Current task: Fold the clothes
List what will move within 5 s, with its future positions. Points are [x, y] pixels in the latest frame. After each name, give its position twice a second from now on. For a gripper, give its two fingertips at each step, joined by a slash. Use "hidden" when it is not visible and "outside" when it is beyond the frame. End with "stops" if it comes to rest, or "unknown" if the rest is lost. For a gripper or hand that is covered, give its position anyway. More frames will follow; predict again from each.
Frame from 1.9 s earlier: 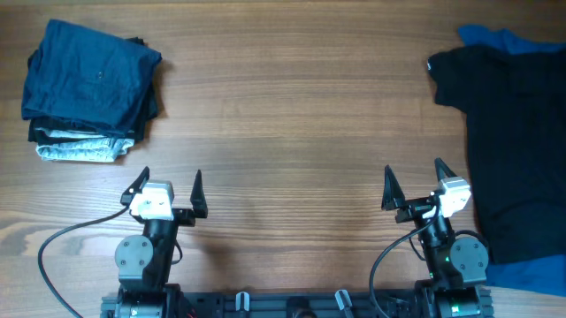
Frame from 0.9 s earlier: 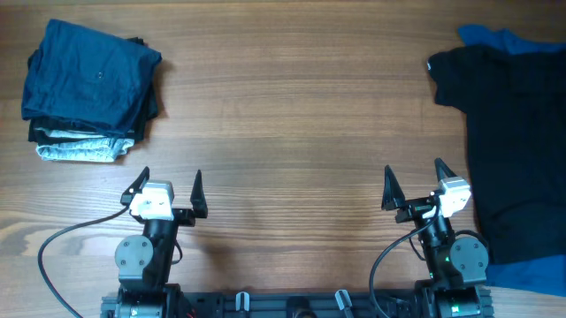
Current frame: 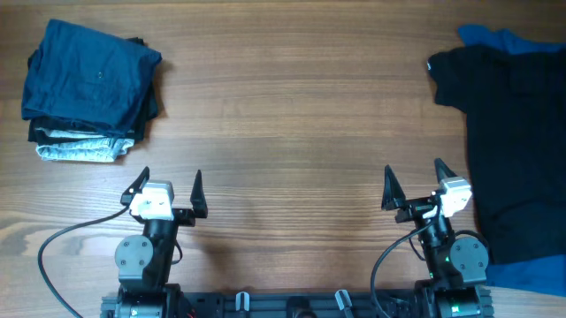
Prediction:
robot's right gripper: [390, 167]/[436, 160] [450, 63]/[507, 73] outside/[532, 15] [447, 49]/[467, 65] [436, 65]/[458, 83] [418, 68]/[450, 71] [432, 70]/[437, 71] [483, 61]/[483, 61] [458, 84]/[466, 88] [449, 61]/[472, 71] [448, 66]/[469, 75]

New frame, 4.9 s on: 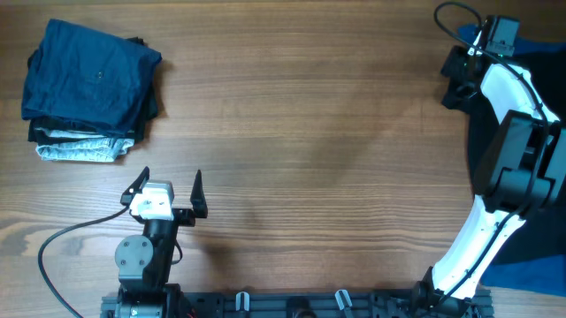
black polo shirt: [519, 148] [507, 135] [494, 123] [467, 116] [379, 131] [361, 134] stops
robot's right gripper: [450, 63]/[472, 72] [466, 63]/[466, 63] [515, 26]/[515, 26] [360, 20]/[360, 20] [200, 113]/[227, 103] [344, 76]/[381, 83] [381, 86]/[393, 89] [374, 93]/[385, 99] [380, 94]/[381, 94] [394, 47]/[394, 47] [394, 43]/[408, 48]

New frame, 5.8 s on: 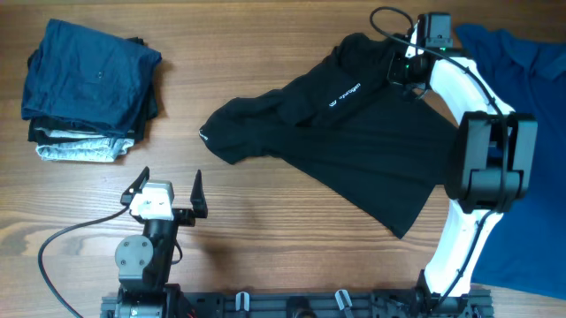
robot's left gripper: [148, 168]/[196, 171] [148, 168]/[196, 171] [148, 168]/[196, 171] [148, 168]/[196, 171] [148, 168]/[196, 171] [148, 168]/[196, 171] [148, 166]/[196, 169] [177, 71]/[227, 91] [281, 99]/[307, 124] [284, 98]/[305, 116] [282, 80]/[285, 82]
robot's right gripper: [396, 73]/[396, 73] [419, 53]/[422, 54] [342, 63]/[372, 57] [339, 75]/[352, 71] [345, 73]/[346, 73] [291, 35]/[294, 36] outside/[336, 5] [457, 39]/[486, 66] [461, 42]/[492, 68] stops

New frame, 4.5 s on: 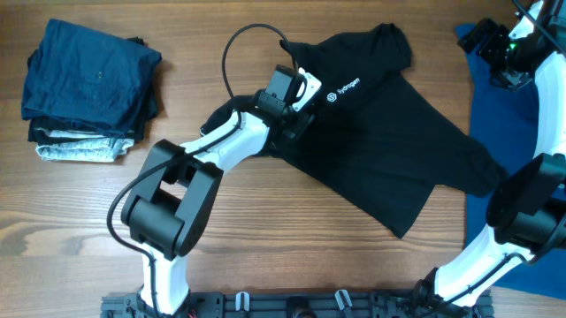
black polo shirt: [362, 128] [359, 127] [355, 125] [349, 124] [333, 120] [317, 116] [307, 114] [308, 113] [315, 111] [318, 110] [320, 111]
robot's left gripper: [283, 97]/[306, 117] [285, 81]/[288, 83] [209, 66]/[231, 70] [264, 72]/[264, 72] [237, 80]/[240, 80] [215, 38]/[228, 37] [196, 114]/[226, 105] [194, 118]/[227, 108] [199, 120]/[231, 111] [177, 111]/[205, 101] [190, 122]/[213, 115]
robot's right gripper: [461, 42]/[492, 68] [461, 41]/[492, 68] [461, 42]/[492, 68] [461, 41]/[493, 68] [461, 41]/[493, 68] [461, 42]/[493, 68] [414, 104]/[414, 104] [403, 110]/[403, 110] [407, 49]/[410, 50] [377, 127]/[377, 127] [342, 195]/[343, 195]

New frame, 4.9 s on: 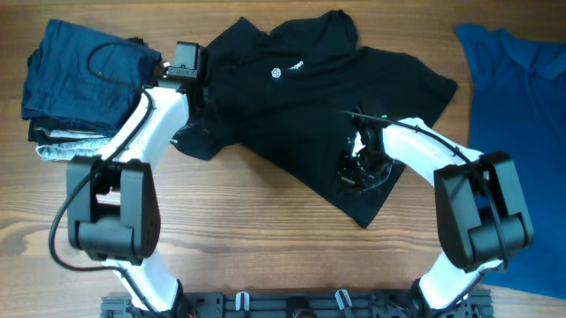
black polo shirt: [318, 110] [329, 118] [331, 119] [329, 129] [328, 137] [329, 140] stops
robot's left gripper: [189, 119]/[212, 111] [192, 127]/[220, 119] [195, 165]/[213, 160] [196, 208]/[199, 206] [208, 240]/[214, 236] [206, 241]/[215, 237] [199, 244]/[215, 237] [218, 38]/[221, 37] [306, 20]/[306, 20] [302, 43]/[302, 43] [273, 29]/[274, 29]
robot's right gripper: [341, 192]/[341, 192] [383, 207]/[383, 207] [386, 206]/[388, 207] [403, 208]/[405, 210] [427, 198]/[428, 198] [426, 205]/[428, 207] [450, 201]/[450, 201] [453, 107]/[462, 113] [447, 73]/[454, 77] [442, 84]/[448, 86] [444, 86]/[449, 89]

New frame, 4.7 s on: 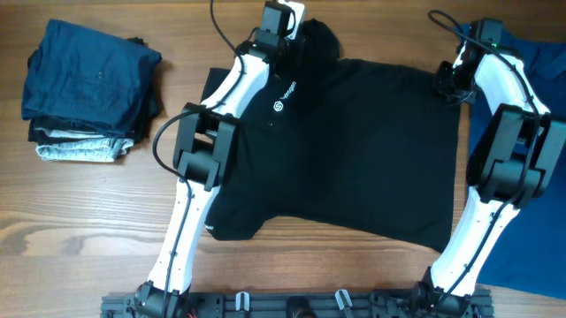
black polo shirt: [333, 144] [332, 141] [331, 139] [331, 139] [331, 139] [331, 138] [331, 137] [331, 137] [331, 137] [333, 125] [338, 116]
robot's left gripper: [299, 40]/[299, 40] [265, 22]/[268, 23] outside [201, 115]/[215, 112] [210, 144]/[226, 140] [210, 142]/[227, 138] [188, 154]/[208, 146] [203, 218]/[226, 212] [215, 225]/[215, 225] [213, 187]/[213, 187] [223, 116]/[224, 116]
robot's right gripper: [439, 91]/[445, 93] [445, 84]/[451, 87] [475, 62]/[490, 71] [441, 188]/[470, 229] [437, 221]/[444, 257] [444, 228]/[443, 259] [448, 228]/[448, 234] [448, 226]/[448, 234] [447, 227]/[448, 228] [451, 211]/[451, 212] [458, 176]/[458, 177]

